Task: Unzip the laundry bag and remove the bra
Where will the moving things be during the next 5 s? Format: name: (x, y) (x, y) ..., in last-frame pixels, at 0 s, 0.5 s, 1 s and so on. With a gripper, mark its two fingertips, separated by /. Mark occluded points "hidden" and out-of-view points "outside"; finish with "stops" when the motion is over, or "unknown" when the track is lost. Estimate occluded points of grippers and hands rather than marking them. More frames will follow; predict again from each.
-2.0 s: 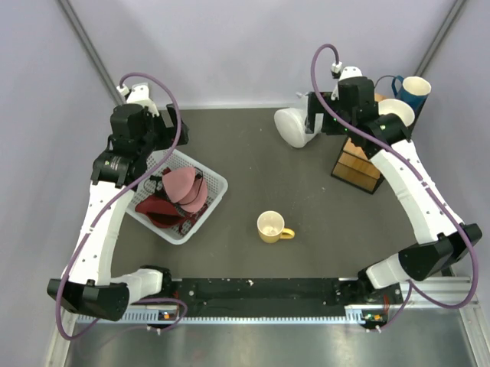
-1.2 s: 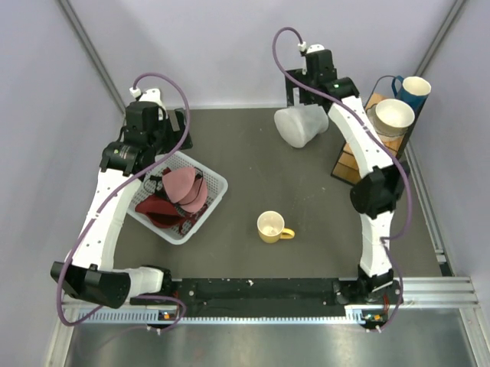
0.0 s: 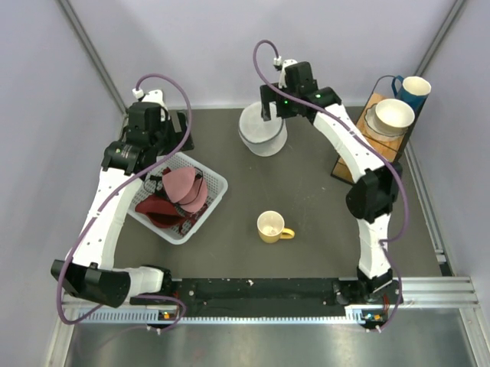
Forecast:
white mesh laundry bag: (263, 129) (261, 130) (271, 152) (293, 188) (285, 187) (284, 185) (255, 169) (254, 176) (253, 178) (253, 163) (251, 164)
robot's left gripper: (163, 144)/(191, 139) (169, 148)/(197, 143) (204, 129)/(227, 130) (232, 142)/(247, 141) (250, 145)/(265, 146) (278, 167)/(280, 167) (251, 153)/(251, 153) (232, 153)/(252, 144) (238, 157)/(251, 157) (254, 144)/(254, 144) (237, 154)/(244, 145)
robot's right gripper: (263, 115)/(288, 111) (266, 136)/(271, 136) (272, 141)/(273, 140) (270, 154)/(281, 145) (285, 167)/(309, 160) (299, 178)/(325, 176) (295, 185)/(321, 187) (287, 171)/(313, 172) (285, 174)/(310, 174) (282, 176)/(307, 176) (280, 173)/(305, 173)

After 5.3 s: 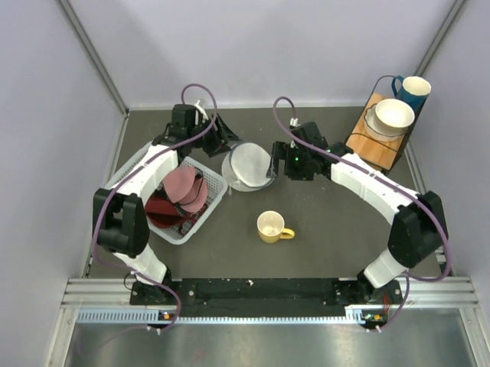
white mesh laundry bag: (249, 167) (249, 169) (248, 168) (252, 164) (258, 154) (256, 151) (255, 151) (253, 150) (253, 149) (258, 153) (261, 165)
robot's left gripper: (231, 148)/(241, 140) (233, 156)/(248, 154) (218, 148)/(239, 146) (240, 165)/(241, 165) (257, 140)/(257, 140) (255, 140)/(255, 140) (255, 141)/(255, 141) (252, 140)/(252, 140) (252, 140)/(252, 140) (255, 142)/(255, 142) (255, 151)/(265, 146)
robot's right gripper: (267, 176)/(291, 178) (265, 176)/(288, 178) (275, 174)/(299, 175) (280, 175)/(305, 174) (265, 167)/(291, 165) (253, 170)/(269, 168) (257, 170)/(264, 169) (258, 167)/(265, 166) (258, 164)/(259, 164) (269, 173)/(269, 173) (267, 180)/(267, 180)

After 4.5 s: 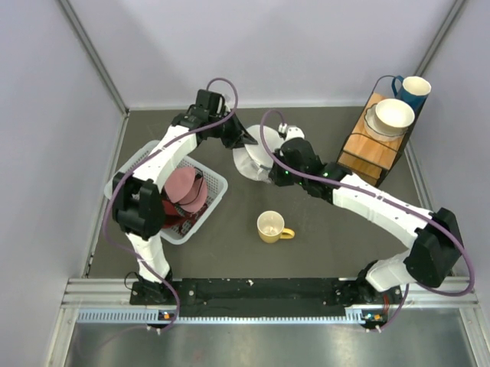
white mesh laundry bag: (258, 153) (261, 166) (262, 169) (262, 167) (269, 167) (272, 172) (272, 172) (271, 170) (267, 172) stops
robot's left gripper: (256, 143)/(256, 143) (253, 151)/(265, 145) (241, 165)/(252, 153) (256, 166)/(256, 166) (259, 153)/(262, 150) (236, 163)/(251, 150) (260, 175)/(262, 172) (249, 154)/(249, 154) (237, 171)/(255, 160) (252, 189)/(268, 178) (248, 190)/(263, 177)
robot's right gripper: (271, 174)/(271, 174) (266, 181)/(266, 181) (263, 182)/(263, 182) (265, 181)/(265, 181) (270, 181)/(271, 181) (266, 186)/(266, 186) (265, 188)/(265, 188) (280, 185)/(281, 185) (277, 187)/(277, 186) stops

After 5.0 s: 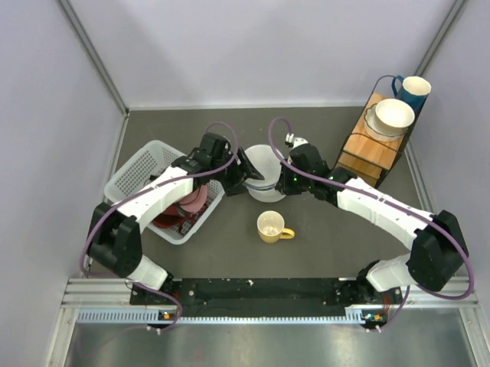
white mesh laundry bag: (266, 174) (274, 167) (282, 161) (282, 160) (281, 161) (283, 160) (279, 158) (276, 159) (276, 159) (276, 159) (275, 168)
robot's left gripper: (249, 190)/(263, 178) (258, 172)/(258, 172) (251, 155)/(266, 146) (242, 163)/(258, 151) (267, 177)/(279, 164) (269, 176)/(277, 167) (268, 157)/(268, 157) (267, 162)/(267, 162) (267, 162)/(267, 162) (266, 163)/(266, 163) (261, 155)/(261, 155)
robot's right gripper: (276, 187)/(277, 187) (281, 190)/(281, 190) (269, 193)/(269, 193) (275, 182)/(287, 182) (292, 172)/(308, 172) (288, 175)/(306, 175) (283, 178)/(301, 178) (265, 172)/(279, 174) (265, 169)/(273, 172) (272, 170)/(272, 170) (276, 184)/(277, 184)

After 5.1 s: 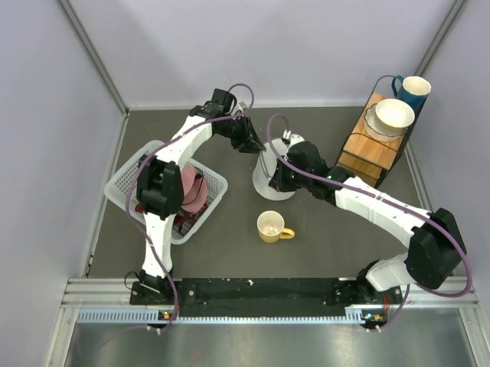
robot's left gripper: (260, 152)/(264, 149) (244, 164)/(260, 152) (269, 171)/(269, 171) (260, 146)/(274, 136) (255, 176)/(271, 164) (271, 165)/(271, 165) (263, 161)/(263, 161) (253, 159)/(267, 151) (252, 140)/(268, 134) (254, 147)/(265, 143) (261, 146)/(261, 146)
robot's right gripper: (270, 184)/(270, 184) (267, 185)/(267, 185) (274, 185)/(275, 185) (289, 184)/(290, 184) (282, 179)/(282, 179) (291, 181)/(291, 181) (306, 182)/(311, 181) (289, 158)/(307, 157) (289, 161)/(307, 161) stops

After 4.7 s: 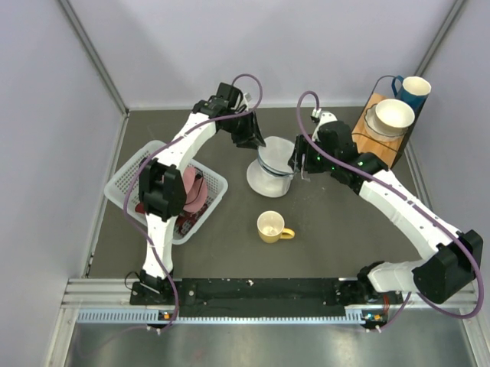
white mesh laundry bag: (272, 167) (272, 165) (278, 172) (283, 183) (284, 187) (284, 187) (285, 187) (292, 172) (293, 166) (289, 171) (288, 172)
black bra: (273, 165) (273, 165) (276, 167) (277, 168) (276, 168) (277, 167) (276, 166) (271, 158) (270, 156) (242, 155) (178, 160)
robot's left gripper: (257, 148)/(264, 145) (263, 144)/(263, 144) (293, 146)/(295, 145) (283, 158)/(296, 158) (279, 168)/(294, 169) (273, 161)/(290, 164) (279, 169)/(279, 169) (282, 146)/(282, 146) (275, 146)/(275, 146) (262, 143)/(262, 143) (172, 138)/(172, 138)
robot's right gripper: (289, 162)/(306, 161) (290, 162)/(307, 161) (314, 146)/(334, 148) (313, 147)/(334, 149) (313, 159)/(333, 161) (314, 159)/(335, 160) (314, 159)/(334, 161) (311, 162)/(331, 164) (309, 163)/(329, 165) stops

